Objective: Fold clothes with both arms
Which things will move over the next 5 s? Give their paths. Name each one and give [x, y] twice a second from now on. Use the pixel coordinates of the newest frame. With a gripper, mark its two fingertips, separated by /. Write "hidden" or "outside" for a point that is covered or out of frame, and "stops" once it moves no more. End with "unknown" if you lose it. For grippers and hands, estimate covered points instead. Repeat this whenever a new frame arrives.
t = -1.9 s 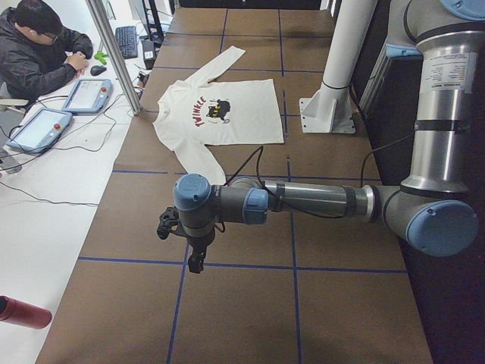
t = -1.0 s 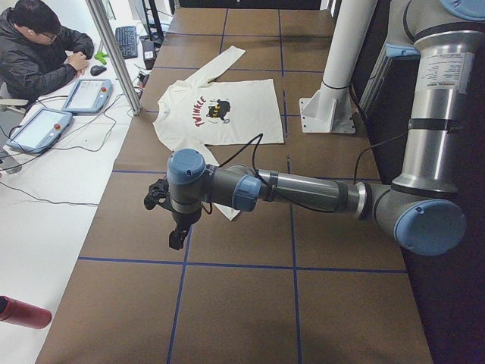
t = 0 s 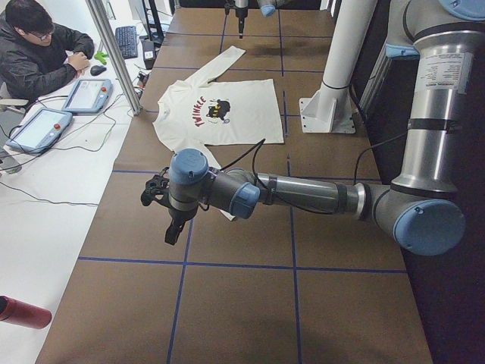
robot's right gripper: [241, 39]/[242, 32] [236, 47]/[237, 40] [235, 49]/[235, 42] [236, 51]/[237, 44] [238, 53]/[239, 46] [239, 54]/[240, 49] [239, 52]/[239, 51] [234, 50]/[234, 50] [213, 54]/[213, 53] [187, 73]/[187, 73] [202, 117]/[202, 117]

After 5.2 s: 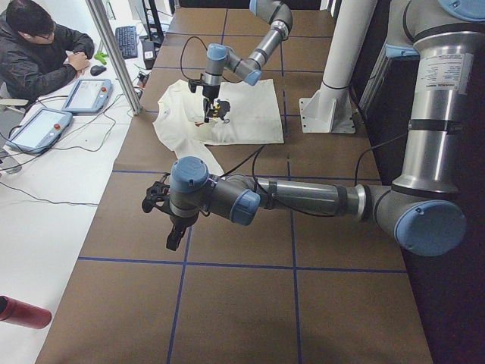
robot's left gripper: [175, 245]/[188, 221] [177, 247]/[189, 222] [176, 250]/[188, 225] [185, 231]/[190, 207] [217, 211]/[213, 190] [233, 207]/[226, 189] [236, 212]/[228, 195] [240, 214]/[232, 197] [242, 214]/[235, 198] stops
robot's right gripper: [206, 123]/[206, 123] [212, 133]/[212, 132] [215, 134]/[212, 127] [215, 110]/[214, 100] [213, 80]/[213, 71] [215, 60]/[216, 52] [216, 58]/[217, 50] stops

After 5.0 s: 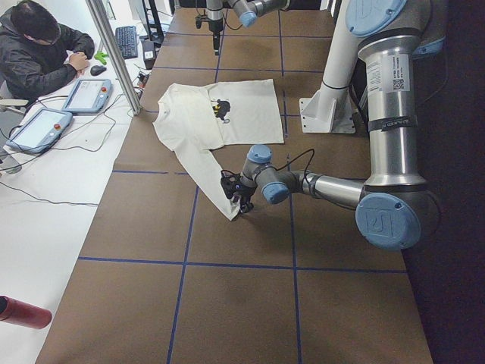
cream long-sleeve shirt: [214, 126] [214, 126] [214, 125] [213, 124] [213, 122] [214, 118] [216, 114] stops
robot's left gripper: [240, 213]/[235, 202] [239, 210]/[236, 204] [238, 206]/[237, 205] [238, 196]/[238, 196] [217, 166]/[217, 166] [195, 110]/[195, 110] [185, 73]/[185, 73] [196, 77]/[196, 77] [209, 78]/[205, 70] [213, 87]/[208, 72] [220, 102]/[218, 87]
robot's right gripper: [217, 56]/[218, 48] [218, 56]/[218, 48] [218, 56]/[219, 48] [219, 54]/[220, 46] [224, 47]/[226, 39] [231, 38]/[233, 30] [234, 36]/[235, 28] [234, 36]/[235, 28] [233, 36]/[234, 28] [234, 37]/[235, 29] [240, 49]/[242, 42]

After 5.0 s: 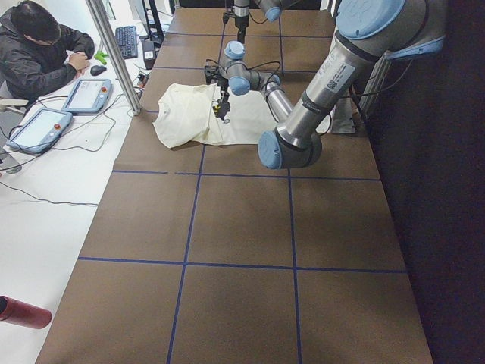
robot's left gripper: [221, 103]/[219, 87] [231, 109]/[232, 93] [233, 109]/[234, 93] [234, 107]/[235, 91] [234, 107]/[235, 91] [234, 107]/[235, 91] [234, 108]/[235, 92] [235, 112]/[236, 96] [258, 131]/[255, 116] [283, 140]/[277, 128] [283, 145]/[278, 135]
robot's right gripper: [241, 51]/[243, 44] [258, 76]/[260, 68] [268, 85]/[269, 76] [270, 86]/[271, 78] [272, 85]/[272, 81] [272, 83]/[272, 82] [271, 83]/[271, 81] [270, 81]/[270, 81] [268, 78]/[269, 78] stops

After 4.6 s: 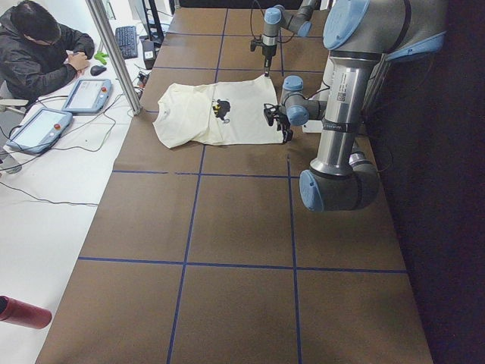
cream long-sleeve shirt: [217, 113] [217, 113] [217, 113] [217, 113] [217, 113] [217, 112] [217, 112] [220, 111] [231, 106] [237, 106] [239, 107]
robot's left gripper: [284, 143]/[279, 131] [281, 145]/[276, 135] [280, 146]/[275, 137] [280, 146]/[277, 138] [280, 144]/[277, 139] [280, 143]/[278, 140] [280, 142]/[280, 141] [281, 134]/[281, 134] [286, 122]/[286, 121] [301, 109]/[301, 109] [294, 102]/[294, 102]
robot's right gripper: [267, 77]/[267, 76] [266, 76]/[266, 76] [266, 76]/[266, 76] [265, 76]/[265, 76] [265, 76]/[265, 76] [265, 76]/[265, 75] [265, 75]/[265, 75] [269, 70]/[269, 70] [283, 60]/[283, 60] [294, 57]/[294, 57] [276, 59]/[276, 59]

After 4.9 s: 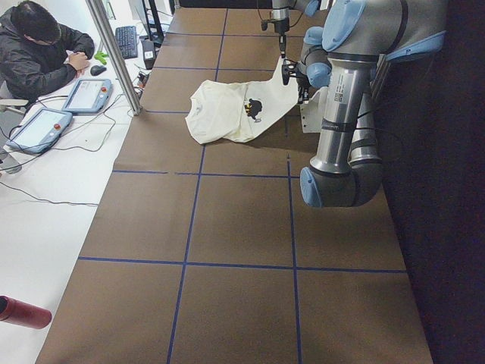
cream long-sleeve shirt: [241, 106] [230, 110] [224, 110] [221, 110] stops
robot's left gripper: [298, 103]/[298, 103] [268, 105]/[268, 105] [241, 111]/[240, 110] [218, 118]/[218, 118] [202, 129]/[202, 129] [199, 135]/[199, 135] [197, 133]/[197, 132] [197, 132]/[197, 126] [204, 125]/[202, 110] [209, 120]/[207, 105] [210, 120]/[208, 105]
robot's right gripper: [282, 58]/[282, 58] [250, 56]/[250, 56] [226, 59]/[226, 59] [210, 62]/[210, 62] [204, 68]/[205, 68] [204, 74]/[205, 74] [205, 77]/[205, 77] [205, 79]/[208, 77] [217, 78]/[222, 73] [232, 82]/[236, 77] [239, 84]/[242, 78]

